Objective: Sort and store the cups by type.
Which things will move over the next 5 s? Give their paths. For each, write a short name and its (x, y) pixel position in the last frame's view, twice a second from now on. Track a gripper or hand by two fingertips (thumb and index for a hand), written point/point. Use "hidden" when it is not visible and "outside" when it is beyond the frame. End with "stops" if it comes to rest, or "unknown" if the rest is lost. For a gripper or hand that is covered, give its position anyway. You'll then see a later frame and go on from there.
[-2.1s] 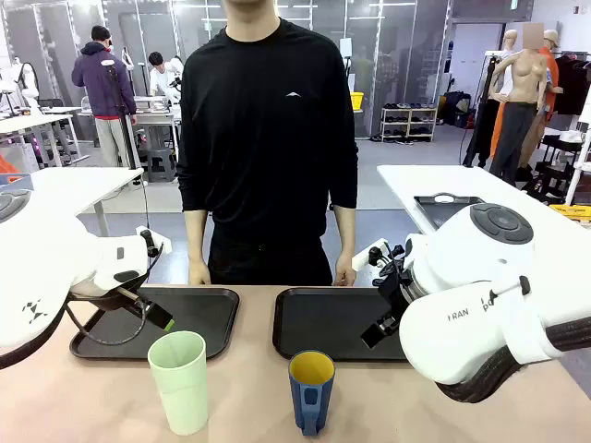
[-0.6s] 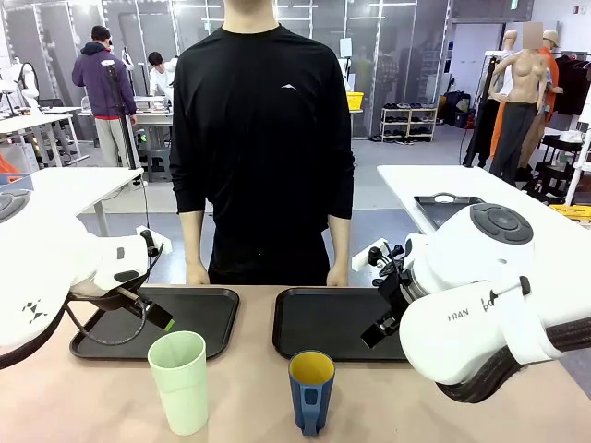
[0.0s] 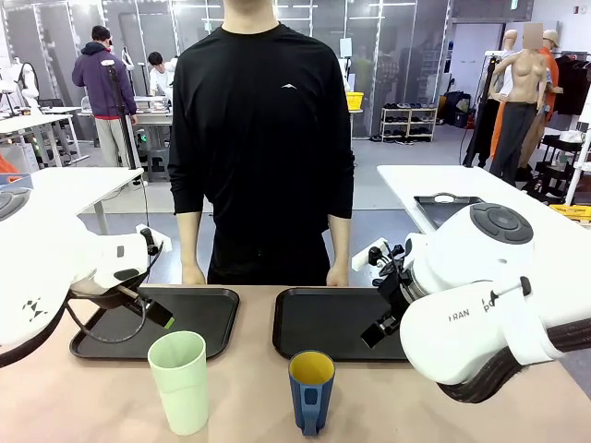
hand on the left: (203, 290)/(196, 297) (207, 288)/(199, 296) (207, 288)/(199, 296) (207, 288)/(200, 296) (209, 288)/(201, 296) (211, 287)/(203, 295) (211, 287)/(203, 295) (210, 288)/(202, 296) (196, 185)/(187, 182) (183, 81)/(173, 67) (198, 271)/(183, 310)
hand on the right: (329, 289)/(335, 296) (330, 288)/(337, 295) (329, 287)/(335, 294) (328, 286)/(334, 293) (328, 285)/(334, 292) (328, 284)/(334, 292) (329, 284)/(335, 292) (327, 284)/(333, 292) (328, 284)/(336, 290) (329, 283)/(338, 288) (319, 276)/(324, 281)
robot's left gripper: (168, 322)/(138, 304) (158, 269)/(125, 251) (154, 239)/(116, 221) (156, 241)/(118, 223) (117, 255)/(80, 239) (92, 278)/(56, 267) (94, 290)/(58, 281) stops
robot's right gripper: (402, 317)/(370, 340) (407, 257)/(373, 285) (405, 219)/(363, 247) (407, 220)/(364, 249) (442, 231)/(402, 257) (474, 259)/(436, 279) (474, 272)/(437, 290) stops

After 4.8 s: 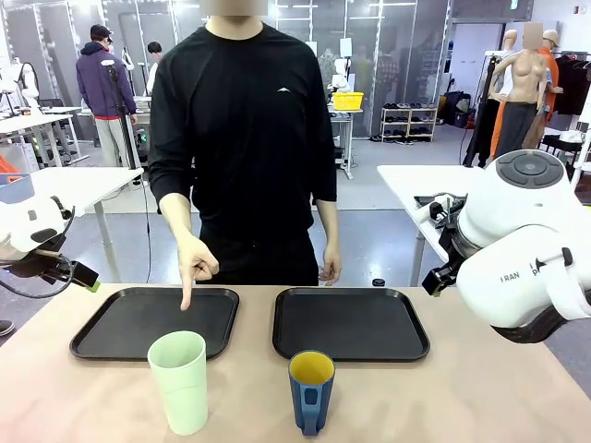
hand on the right: (321, 278)/(328, 283) (315, 273)/(319, 278) (319, 276)/(325, 282) (326, 282)/(332, 289) (329, 283)/(335, 290) stops
robot's left gripper: (94, 289)/(58, 280) (94, 289)/(58, 280) (94, 289)/(58, 280) (90, 294)/(54, 285) (78, 313)/(49, 297) (37, 329)/(12, 311) (36, 331)/(11, 313) (9, 347)/outside (22, 347)/(12, 321) (17, 358)/(9, 331) outside

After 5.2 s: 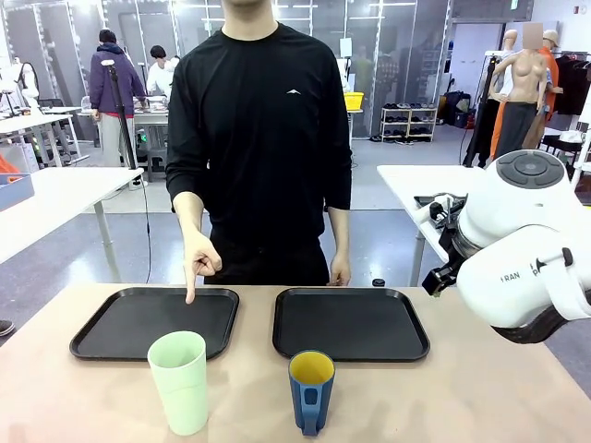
robot's left gripper: outside outside outside (16, 364)/(32, 328) (23, 361)/(39, 327) (42, 351)/(59, 317) (56, 300)/(73, 267) (55, 300)/(72, 267) (76, 306)/(101, 275) (94, 327)/(124, 296) (104, 331)/(134, 300)

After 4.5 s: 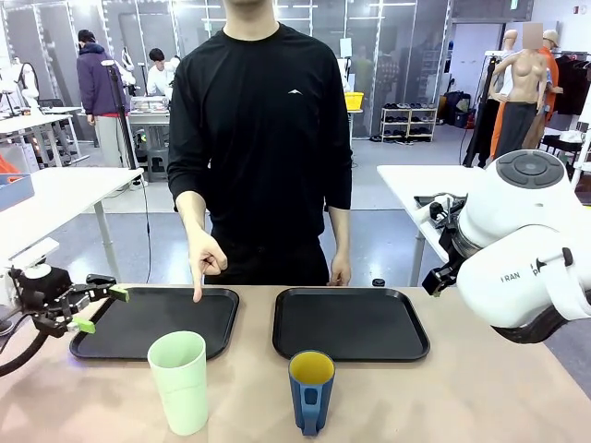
robot's left gripper: (94, 327)/(124, 296) (104, 331)/(134, 300) (102, 332)/(132, 301) (116, 349)/(147, 318) (147, 361)/(178, 329) (152, 381)/(187, 348) (155, 389)/(192, 354) (160, 390)/(199, 355) (158, 412)/(200, 376) (163, 419)/(205, 384) (170, 416)/(207, 384)

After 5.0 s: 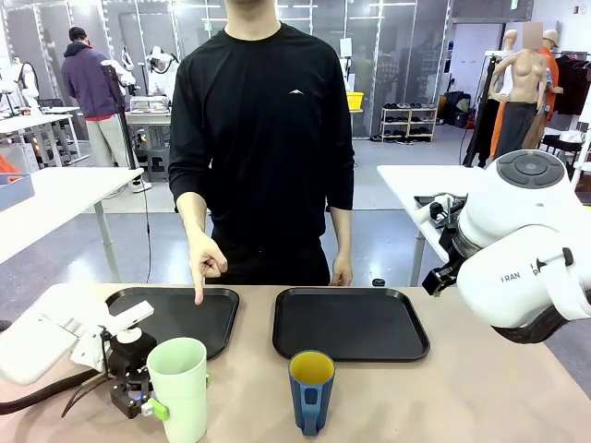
light green cup: (180, 388) (173, 370) (167, 352) (164, 347) (163, 347) (161, 346) (161, 346) (161, 346) (161, 347) (166, 344) (197, 319)
hand on the left: (209, 267)/(199, 304) (207, 275)/(198, 299) (205, 284)/(198, 294) (205, 285)/(197, 293) (204, 285)/(197, 293) (204, 285)/(197, 293) (203, 285)/(196, 294) (194, 286)/(187, 295) (187, 288)/(180, 295) (194, 288)/(187, 295) (205, 286)/(198, 294)
hand on the right: (333, 281)/(341, 288) (332, 283)/(339, 290) (331, 285)/(337, 292) (324, 281)/(328, 288) (316, 276)/(316, 283) (307, 271)/(304, 277) (320, 116)/(331, 113) (315, 250)/(327, 283) (313, 241)/(326, 274) (313, 245)/(324, 279) (317, 251)/(326, 285)
robot's left gripper: (170, 416)/(207, 384) (184, 408)/(206, 388) (166, 384)/(199, 352) (151, 368)/(182, 336) (155, 370)/(185, 339) (154, 370)/(185, 339) (154, 370)/(185, 339) (154, 370)/(185, 339) (154, 370)/(185, 339) (156, 371)/(186, 341) (193, 338)/(217, 310)

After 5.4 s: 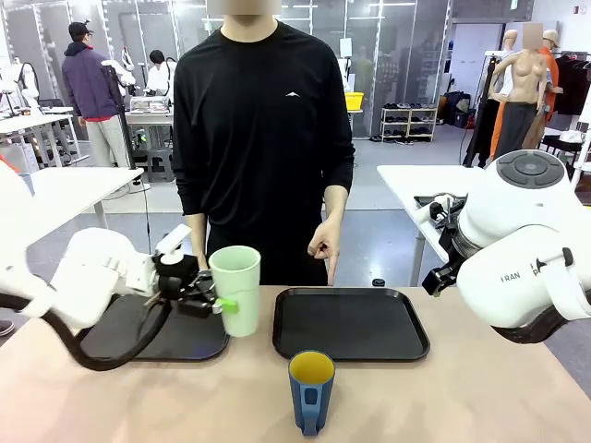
light green cup: (236, 289) (270, 276) (273, 277) (294, 273) (321, 269) (329, 276) (331, 285) (332, 293) (332, 293) stops
hand on the right: (323, 250)/(331, 284) (331, 246)/(341, 280) (330, 245)/(340, 279) (328, 244)/(338, 279) (329, 244)/(338, 278) (328, 245)/(338, 279) (328, 247)/(337, 280) (328, 248)/(337, 282) (328, 249)/(337, 282) (328, 257)/(336, 282) (328, 266)/(335, 282)
robot's left gripper: (238, 305)/(253, 280) (272, 289)/(282, 267) (271, 291)/(281, 269) (296, 285)/(303, 263) (329, 276)/(330, 257) (336, 286)/(337, 267) (336, 296)/(338, 278) (337, 301)/(338, 283) (335, 303)/(336, 283) (330, 303)/(331, 284) (318, 307)/(318, 288)

